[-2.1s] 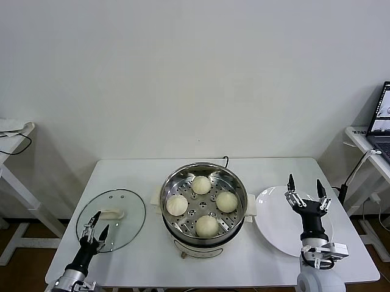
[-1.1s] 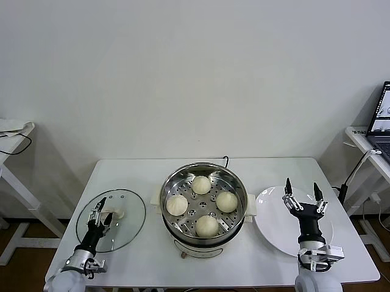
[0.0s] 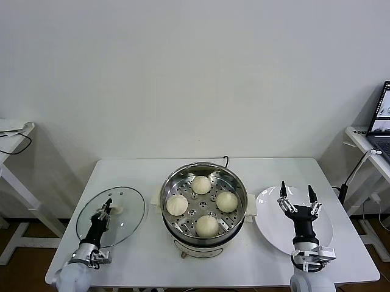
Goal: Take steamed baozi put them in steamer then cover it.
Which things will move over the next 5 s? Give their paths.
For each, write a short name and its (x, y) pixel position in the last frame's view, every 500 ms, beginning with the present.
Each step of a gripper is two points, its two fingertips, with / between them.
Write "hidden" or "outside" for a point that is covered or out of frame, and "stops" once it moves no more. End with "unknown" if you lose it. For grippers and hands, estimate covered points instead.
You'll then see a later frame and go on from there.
glass lid with white handle: (110, 217) (95, 210) (78, 203) (99, 192) (128, 193) (158, 193) (184, 194) (196, 196) (202, 198) stops
robot's left gripper: (111, 197)/(113, 200) (96, 190)/(97, 191) (77, 180)/(78, 182) (97, 165)/(98, 167) (134, 162)/(135, 165) (166, 164)/(166, 167) (186, 168)/(187, 170) (197, 170)/(197, 172) (204, 171)/(205, 173) (207, 173)/(207, 175) (207, 173)/(207, 175)
robot's right gripper: (312, 186)/(287, 182) (312, 184)/(286, 180) (314, 183)/(288, 179) (317, 184)/(291, 179) (318, 189)/(292, 184) (320, 192)/(294, 186) (318, 192)/(292, 187) (316, 193)/(290, 188) stops

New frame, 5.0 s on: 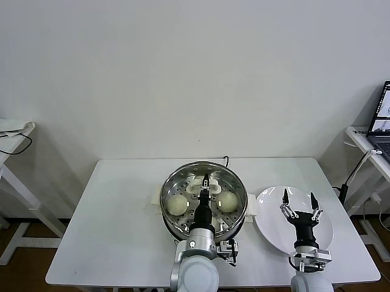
robot's left gripper: (207, 173)/(207, 175) (209, 175)/(209, 177) (208, 175)/(208, 177) (207, 176)/(207, 178) (207, 174)/(206, 183) (204, 176)/(204, 193) (191, 183)/(195, 200) (130, 172)/(156, 186) (100, 178)/(132, 186) (93, 184)/(125, 189) (90, 185)/(122, 190)
robot's right gripper: (314, 194)/(289, 189) (313, 193)/(288, 189) (312, 192)/(286, 188) (311, 192)/(285, 188) (311, 191)/(285, 188) (311, 192)/(285, 188) (311, 190)/(286, 187) (314, 187)/(288, 184) (316, 182)/(289, 180) stops

